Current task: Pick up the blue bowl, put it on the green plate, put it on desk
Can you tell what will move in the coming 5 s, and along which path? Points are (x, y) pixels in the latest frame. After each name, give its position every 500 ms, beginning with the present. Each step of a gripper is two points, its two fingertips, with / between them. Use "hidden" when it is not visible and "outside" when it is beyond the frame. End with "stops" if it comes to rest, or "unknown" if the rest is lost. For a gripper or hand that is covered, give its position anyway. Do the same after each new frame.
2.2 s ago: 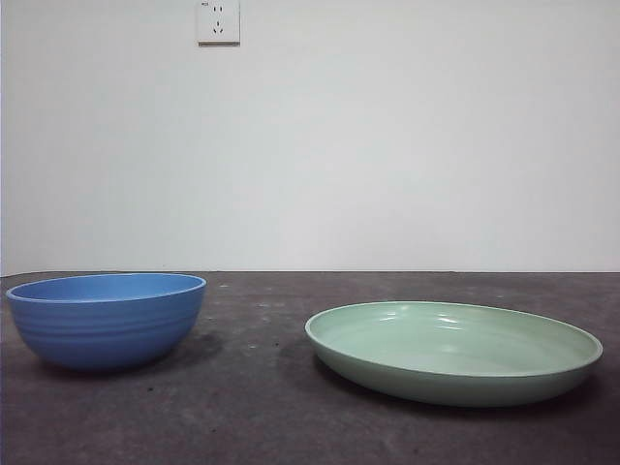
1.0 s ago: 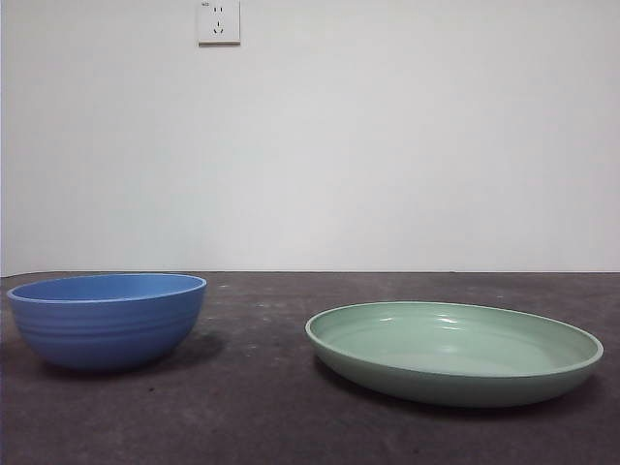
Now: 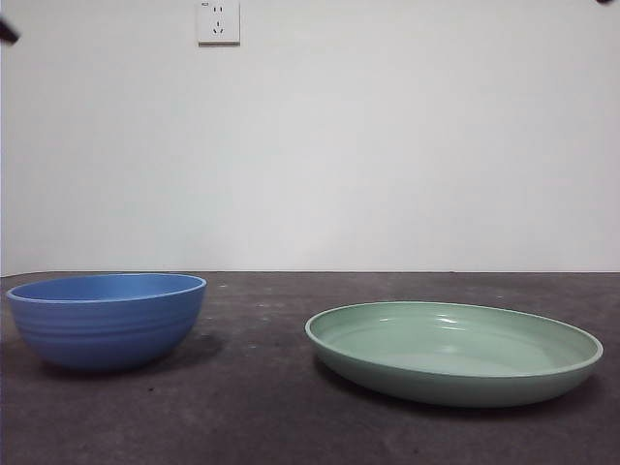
blue bowl: (107, 321) (107, 321) (107, 321) (107, 321) (107, 321) (138, 269) (234, 199) (377, 236) (438, 302) (441, 320) (441, 320)
left gripper: (16, 40)/(0, 82) (36, 86)/(0, 127) (85, 166)/(0, 204) (96, 275)/(2, 304) (71, 317)/(18, 331) (77, 262)/(59, 266) (171, 194)/(161, 195) (307, 227)/(298, 228) (378, 282)/(350, 287) (399, 265)/(339, 281) (387, 139)/(293, 187)

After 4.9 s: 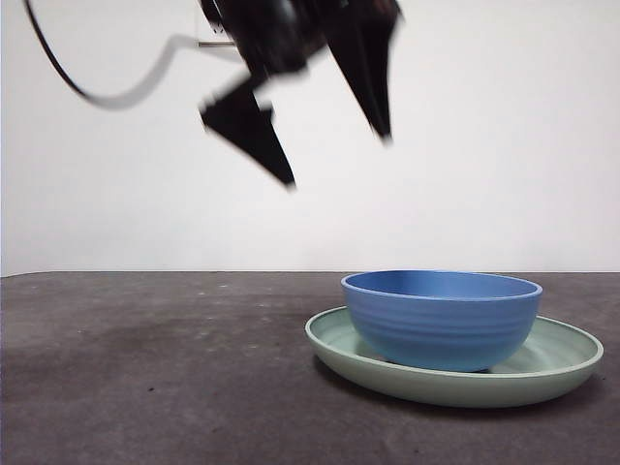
blue bowl: (441, 320) (441, 320) (441, 320) (441, 320) (441, 320) (441, 320) (441, 320) (438, 319) (381, 279) (267, 316) (271, 329)
green plate: (453, 354) (453, 354) (453, 354) (453, 354) (453, 354) (453, 354) (453, 354) (450, 354) (392, 314) (275, 356) (276, 365)
right gripper: outside outside outside (615, 41)/(618, 78) (614, 162)/(618, 192) (569, 257)/(618, 284) (549, 338)/(616, 356) (544, 350)/(560, 349) (488, 294)/(502, 294) (391, 330)/(406, 329) (373, 322)/(429, 342)

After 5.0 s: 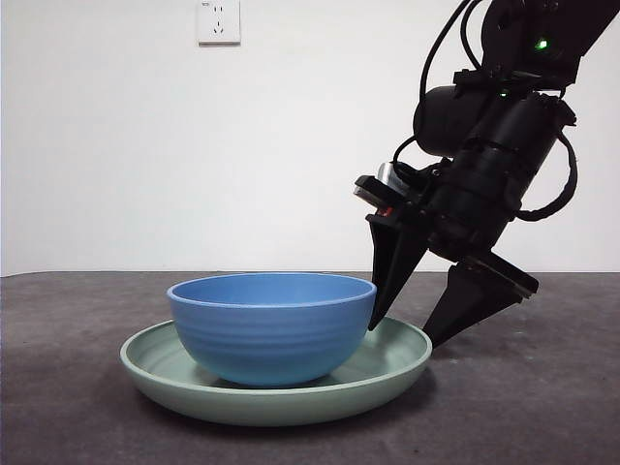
right gripper: (371, 329)/(426, 349) (409, 138)/(506, 192) outside outside outside outside outside outside outside outside outside

